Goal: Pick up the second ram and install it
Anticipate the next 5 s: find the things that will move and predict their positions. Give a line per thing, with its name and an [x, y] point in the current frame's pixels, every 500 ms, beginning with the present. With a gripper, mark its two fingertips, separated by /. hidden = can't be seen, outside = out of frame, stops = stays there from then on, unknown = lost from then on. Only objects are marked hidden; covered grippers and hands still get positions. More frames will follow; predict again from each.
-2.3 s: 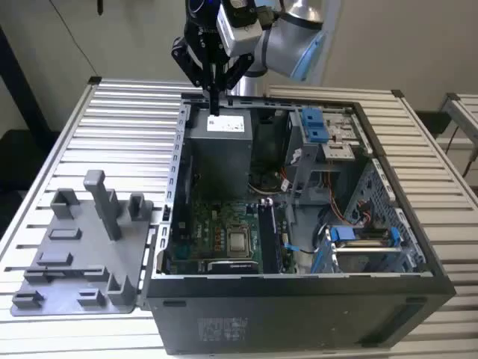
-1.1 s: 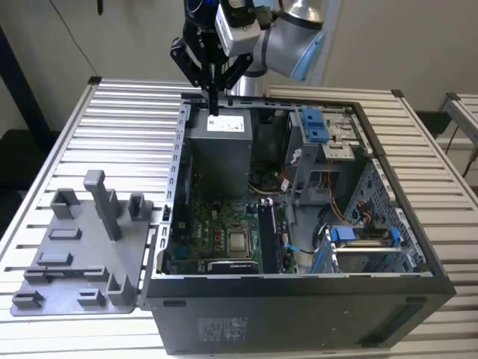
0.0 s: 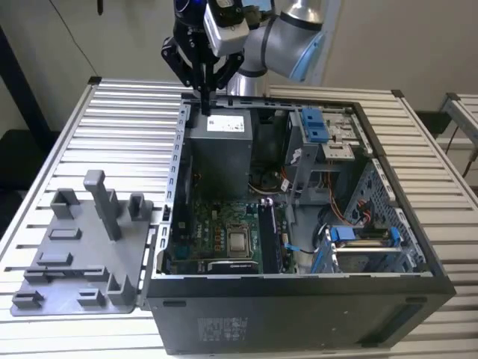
black robot gripper: [203, 114]/[208, 115] [200, 114]/[204, 115] [197, 114]/[201, 115] [193, 114]/[198, 115] [190, 114]/[195, 115] [187, 114]/[191, 115] [184, 114]/[188, 115] [179, 114]/[184, 115] [175, 114]/[179, 115] [170, 114]/[175, 115] [167, 114]/[171, 115]

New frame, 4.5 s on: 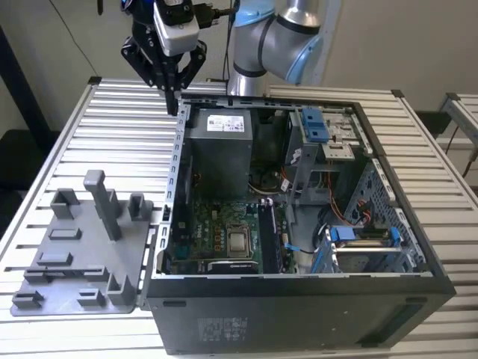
black robot gripper: [170, 114]/[175, 115] [167, 114]/[171, 115] [163, 114]/[168, 115] [159, 114]/[163, 115] [153, 114]/[157, 115] [148, 114]/[152, 115] [143, 114]/[147, 115] [138, 114]/[142, 115] [133, 114]/[137, 115] [126, 114]/[131, 115] [119, 114]/[124, 115]

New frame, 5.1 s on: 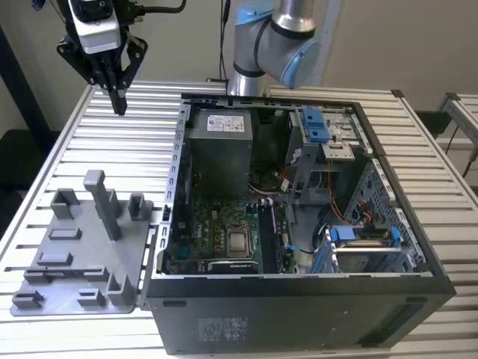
black robot gripper: [118, 114]/[122, 115] [108, 113]/[113, 115] [99, 113]/[103, 114] [90, 113]/[95, 114] [82, 113]/[86, 114] [73, 112]/[77, 114] [64, 112]/[69, 114] [57, 112]/[62, 114] [52, 112]/[56, 114] stops

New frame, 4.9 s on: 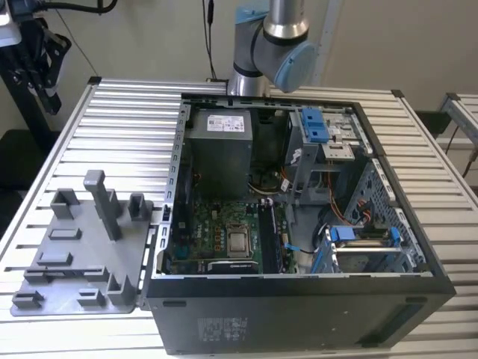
black robot gripper: [50, 112]/[55, 114] [47, 117]/[52, 118] [45, 121]/[49, 123] [41, 128]/[46, 129] [37, 136]/[41, 137] [30, 146]/[35, 147] [23, 158]/[28, 159] [17, 169]/[21, 171] [13, 175]/[18, 176] stops

